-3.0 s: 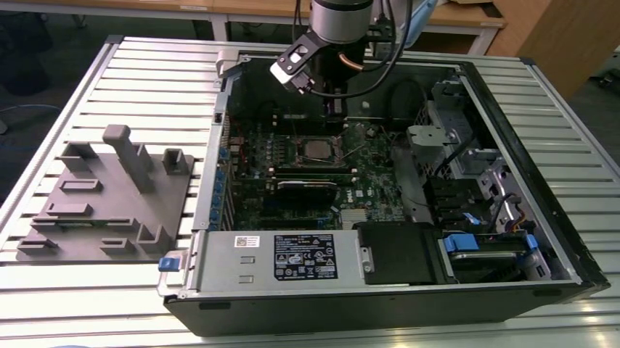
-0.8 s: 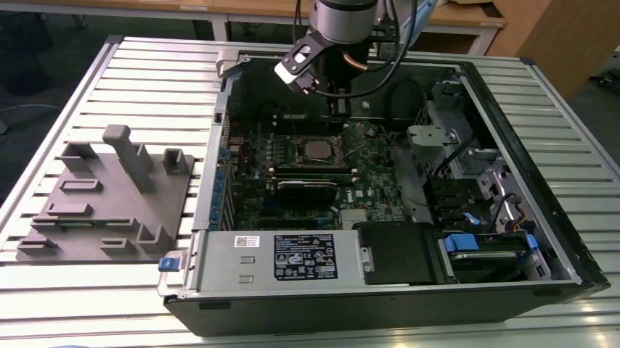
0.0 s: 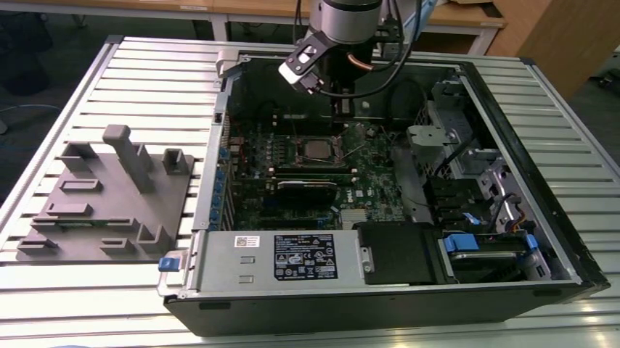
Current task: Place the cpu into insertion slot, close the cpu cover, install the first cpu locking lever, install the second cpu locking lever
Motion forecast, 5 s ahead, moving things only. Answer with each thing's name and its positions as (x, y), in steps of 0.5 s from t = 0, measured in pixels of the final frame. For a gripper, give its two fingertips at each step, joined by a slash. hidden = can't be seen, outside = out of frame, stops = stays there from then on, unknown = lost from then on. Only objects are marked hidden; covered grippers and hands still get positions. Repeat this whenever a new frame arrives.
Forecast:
gripper: (337, 130)/(337, 130) (340, 130)/(340, 130) (342, 130)/(342, 130) (345, 130)/(345, 130) (347, 130)/(347, 130) stops

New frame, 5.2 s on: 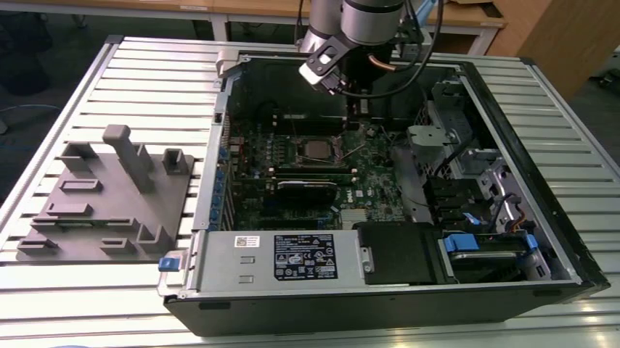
gripper: (352, 130)/(352, 130) (353, 130)/(353, 130) (354, 130)/(354, 130) (355, 130)/(355, 130) (357, 130)/(357, 130) (360, 130)/(360, 130) (364, 131)/(364, 130) (368, 131)/(367, 131) (371, 131)/(371, 131) stops

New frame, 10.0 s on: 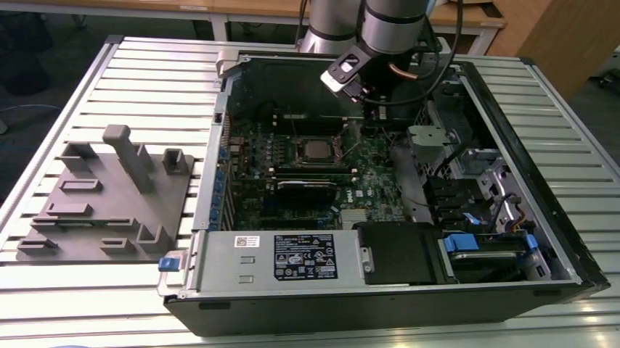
gripper: (367, 135)/(367, 135) (366, 135)/(366, 135) (366, 135)/(366, 135) (365, 135)/(365, 135) (364, 135)/(364, 135) (363, 135)/(363, 135) (362, 135)/(362, 135) (361, 135)/(361, 135) (360, 135)/(360, 135) (356, 135)/(356, 135) (352, 135)/(352, 135)

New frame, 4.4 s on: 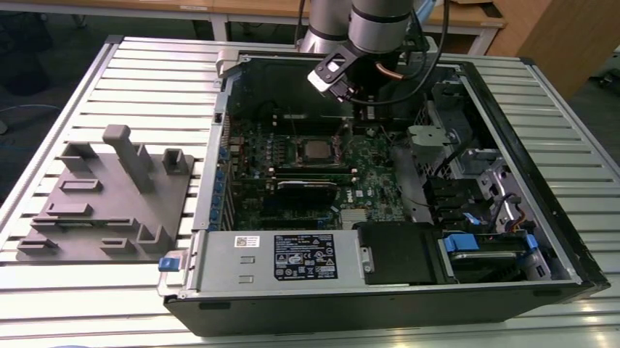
metal CPU locking lever: (346, 145) (343, 145) (340, 145) (337, 145) (336, 145) (334, 145) stops
gripper: (357, 135)/(357, 135) (353, 135)/(353, 135) (348, 135)/(348, 135) (343, 135)/(343, 135) (340, 135)/(340, 135) (338, 135)/(338, 135) (336, 135)/(336, 135) (334, 135)/(334, 135) stops

